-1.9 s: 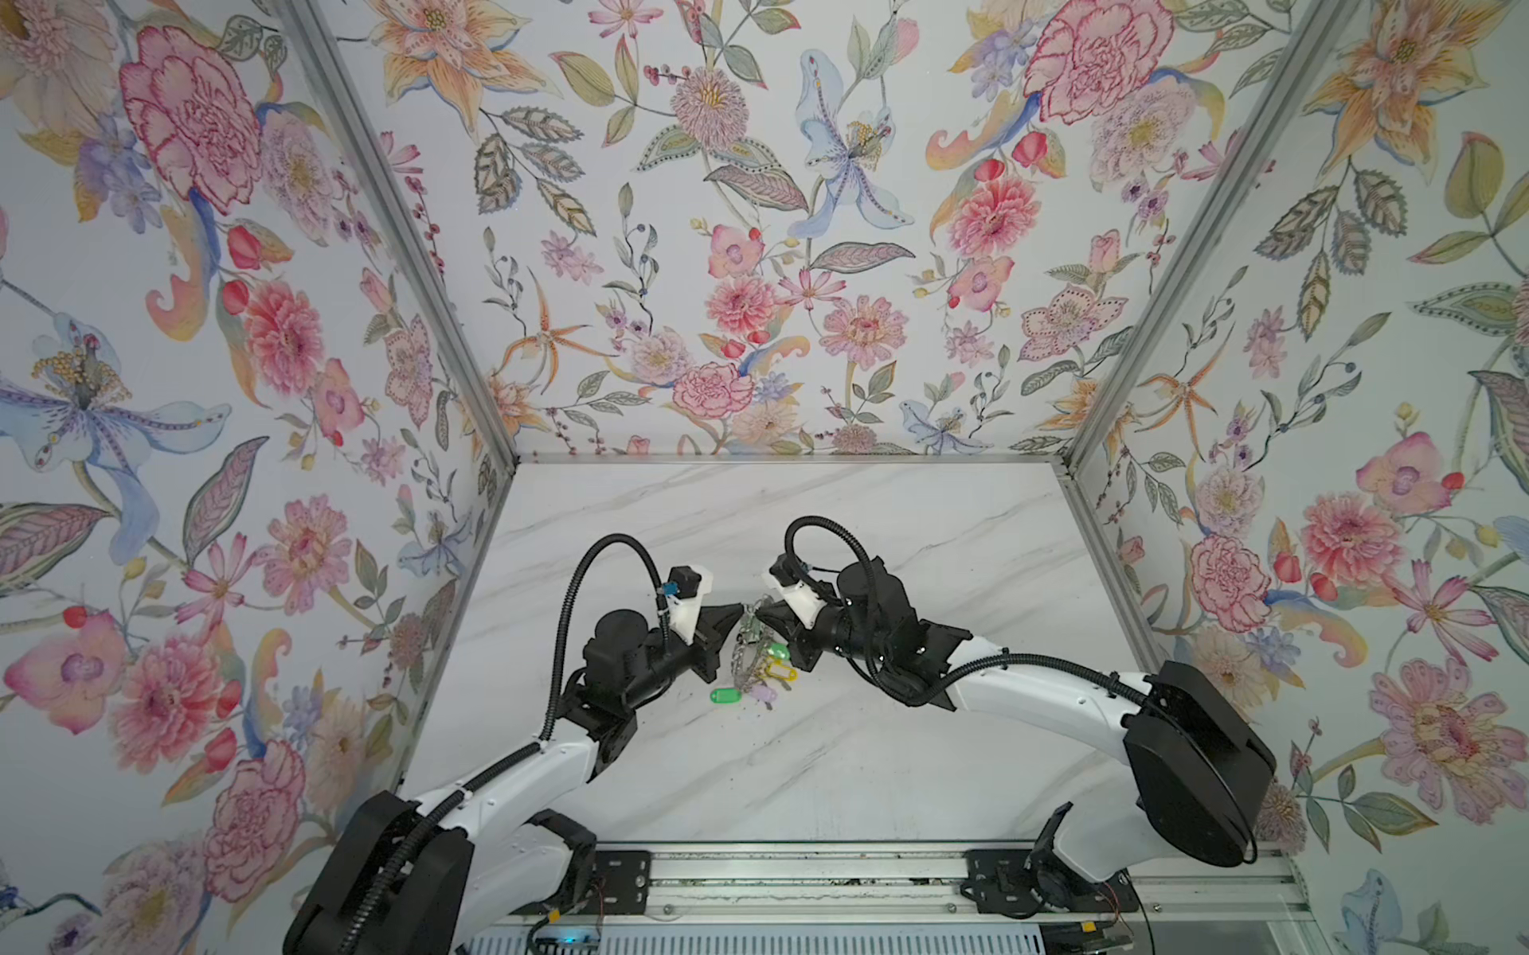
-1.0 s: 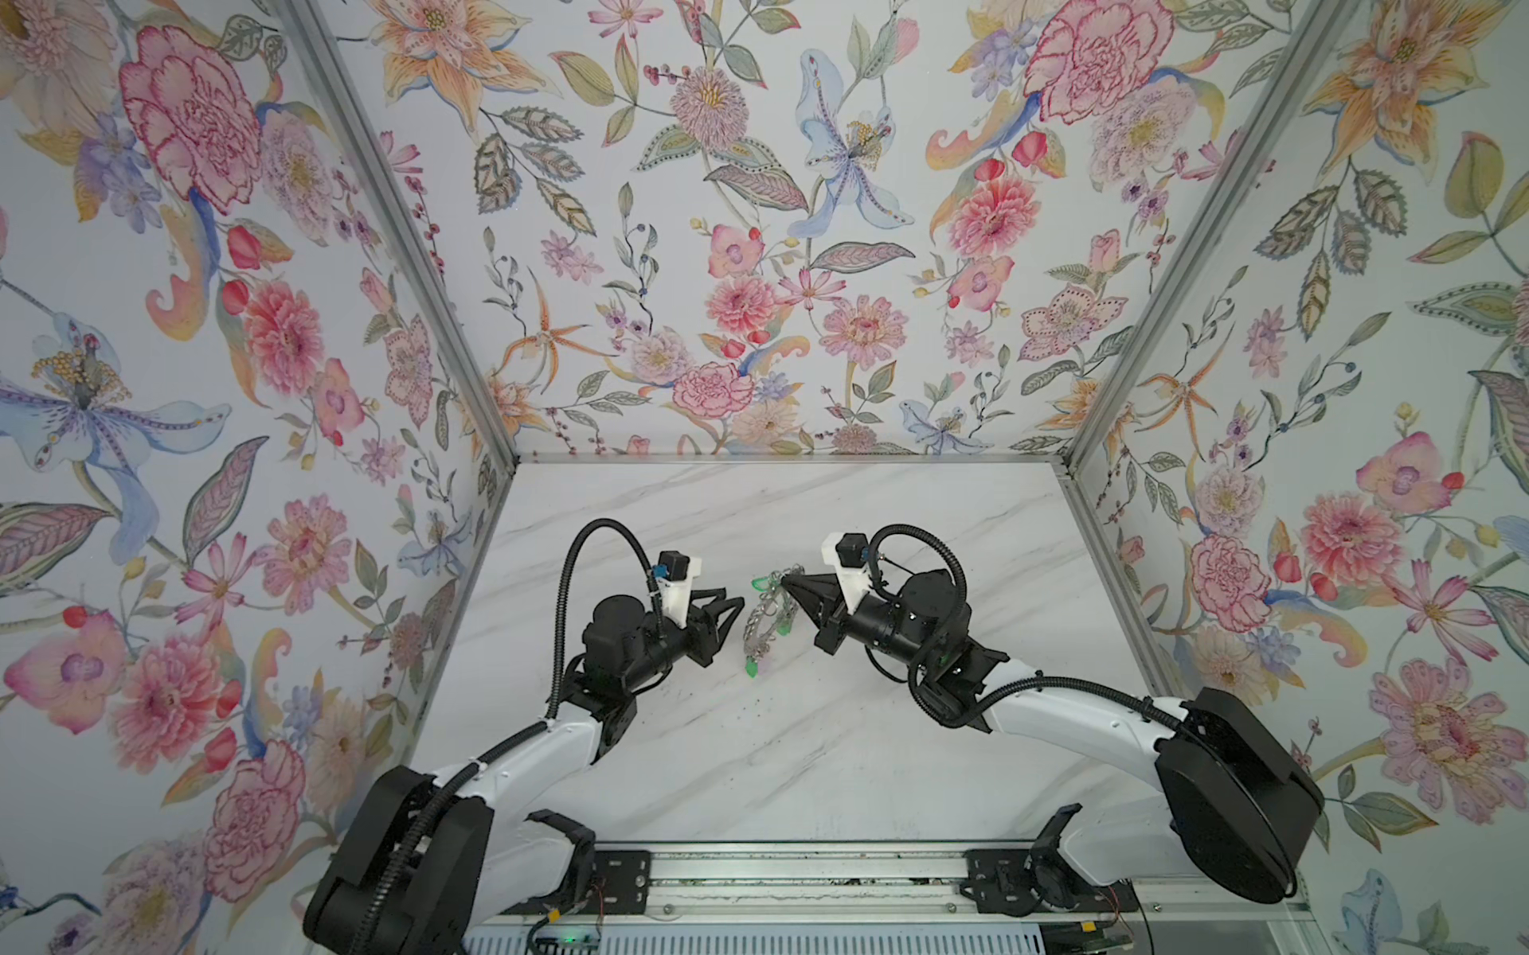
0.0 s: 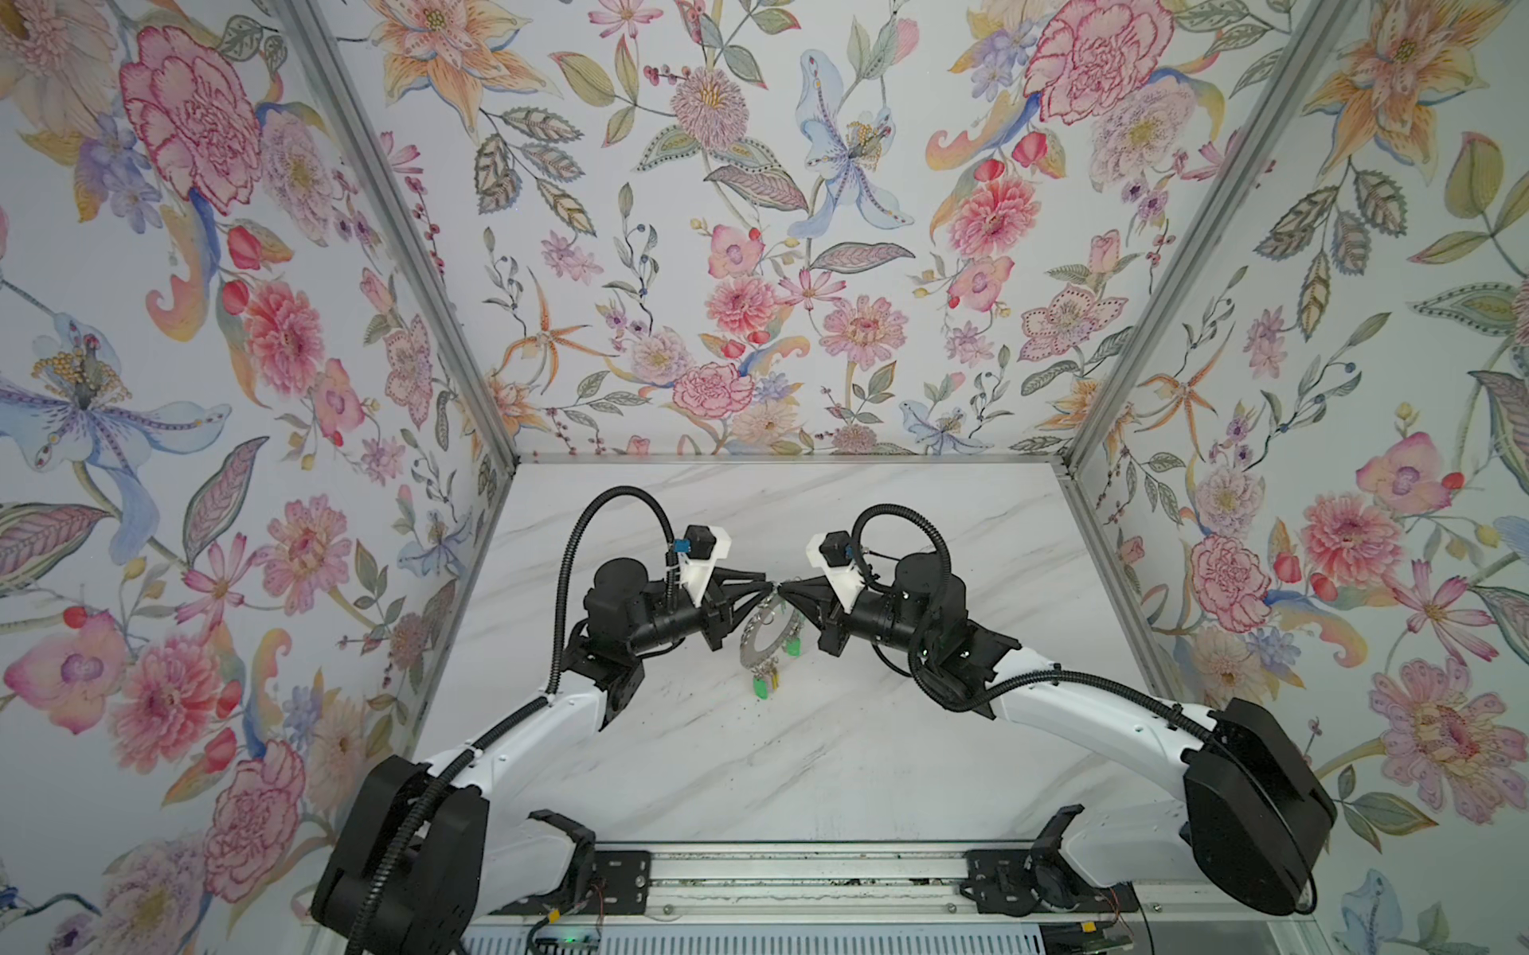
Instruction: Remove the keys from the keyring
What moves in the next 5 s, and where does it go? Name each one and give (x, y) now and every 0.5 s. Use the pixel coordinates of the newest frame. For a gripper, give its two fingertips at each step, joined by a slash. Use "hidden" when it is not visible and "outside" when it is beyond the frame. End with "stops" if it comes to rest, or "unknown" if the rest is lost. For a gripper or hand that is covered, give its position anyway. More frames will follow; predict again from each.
robot's left gripper: (765, 578)/(771, 586) (766, 582)/(769, 587) (741, 562)/(763, 587) (747, 565)/(767, 591) (761, 580)/(768, 591) (763, 587)/(764, 587) (763, 588)/(763, 589) (768, 604)/(769, 605) stops
robot's right gripper: (779, 589)/(779, 589) (781, 584)/(781, 584) (781, 580)/(781, 580) (774, 585)/(774, 585) (773, 594)/(773, 594) (769, 587)/(769, 587) (776, 564)/(781, 554) (774, 610)/(777, 600) (766, 615)/(768, 610) stops

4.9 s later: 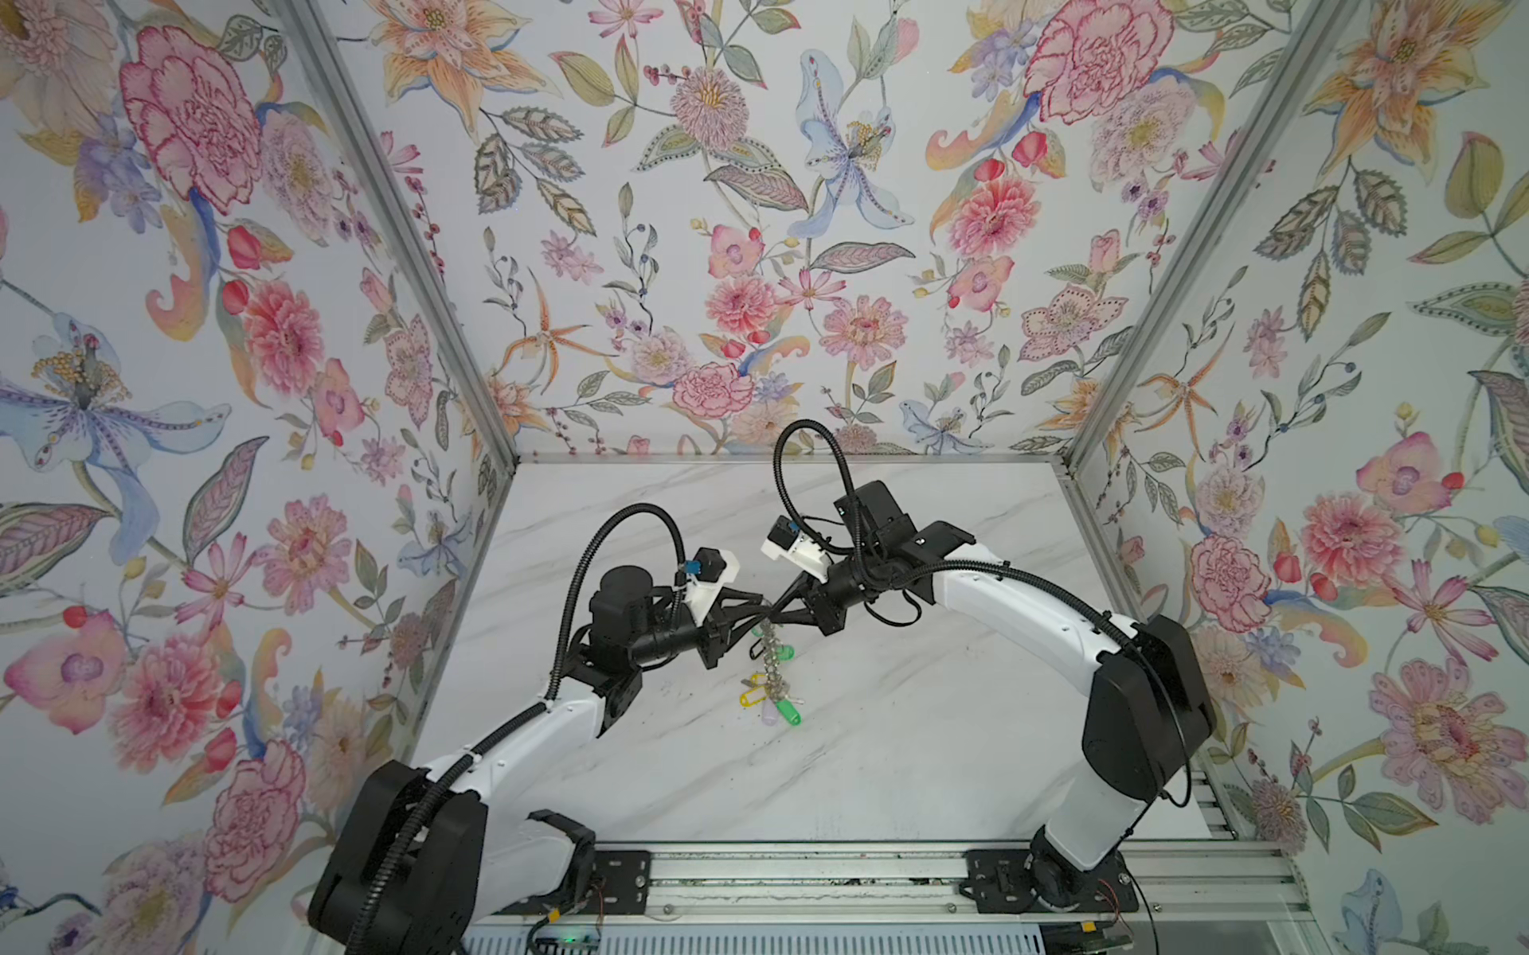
large metal keyring with tagged keys: (772, 661) (772, 650) (774, 635) (773, 631) (772, 627) (772, 631) (769, 631) (762, 626) (761, 629) (762, 612) (771, 591)
key with green tag: (772, 633) (773, 625) (776, 614) (776, 609) (776, 605) (775, 606) (773, 606) (769, 603) (771, 599) (769, 584) (763, 558)
robot's left gripper: (763, 600)/(770, 611) (764, 602)/(765, 603) (764, 602)/(765, 602) (751, 594)/(757, 601) (751, 581)/(757, 589) (758, 589)/(763, 594) (761, 589)/(761, 590) (755, 585)/(755, 585) (755, 585)/(755, 585) (758, 576)/(759, 576) (759, 561)/(759, 561)
robot's right gripper: (770, 618)/(770, 618) (772, 606)/(772, 606) (777, 594)/(777, 594) (771, 579)/(771, 579) (775, 590)/(775, 590) (770, 589)/(770, 589) (771, 591)/(771, 591) (770, 588)/(770, 588) (773, 587)/(773, 587) (776, 571)/(776, 571) (768, 544)/(768, 544)

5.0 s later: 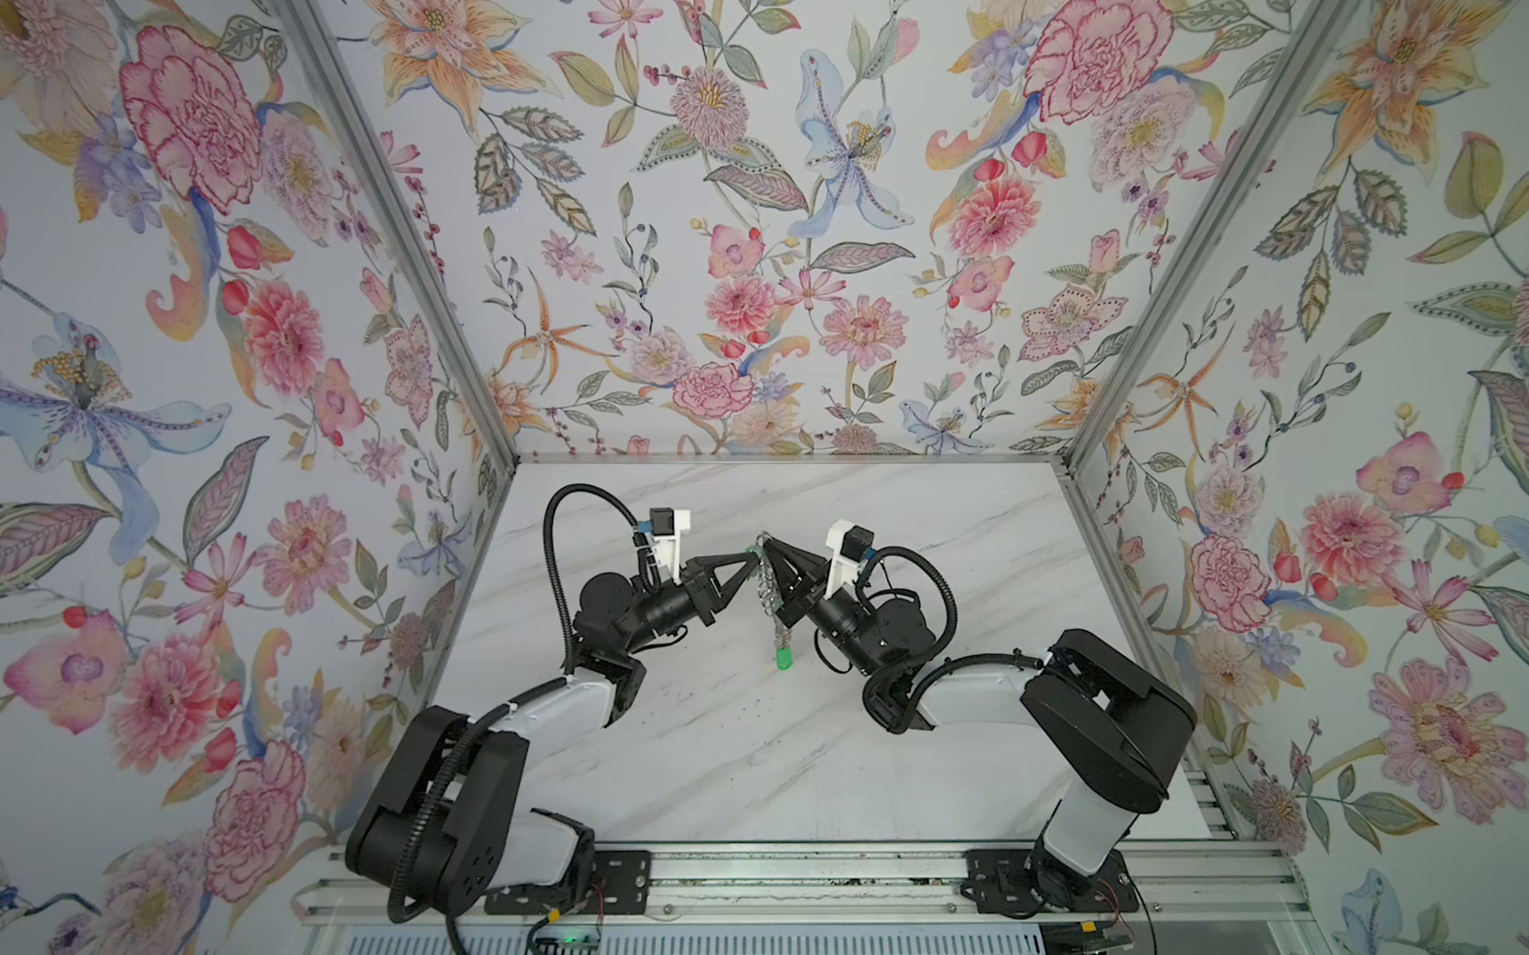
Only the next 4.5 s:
large metal keyring with tagged keys: (772, 590) (769, 540) (802, 570) (837, 593) (859, 588) (817, 592) stops
key with green tag: (762, 556) (750, 528) (722, 575) (701, 617) (707, 633) stops
robot's left gripper: (758, 559)/(758, 560) (738, 549)/(738, 549) (707, 566)/(707, 566) (695, 617)/(695, 617) (667, 596)/(696, 597) (610, 599)/(655, 596) (530, 594)/(592, 576) (531, 605)/(593, 593) (541, 594)/(604, 587) (547, 582)/(610, 578)
robot's right gripper: (767, 541)/(767, 541) (767, 505)/(767, 505) (810, 512)/(810, 512) (857, 557)/(857, 557) (866, 538)/(867, 538) (864, 546)/(883, 545) (955, 558)/(981, 559) (1007, 570)/(1037, 575) (1006, 588)/(1038, 593) (976, 594)/(1037, 597)

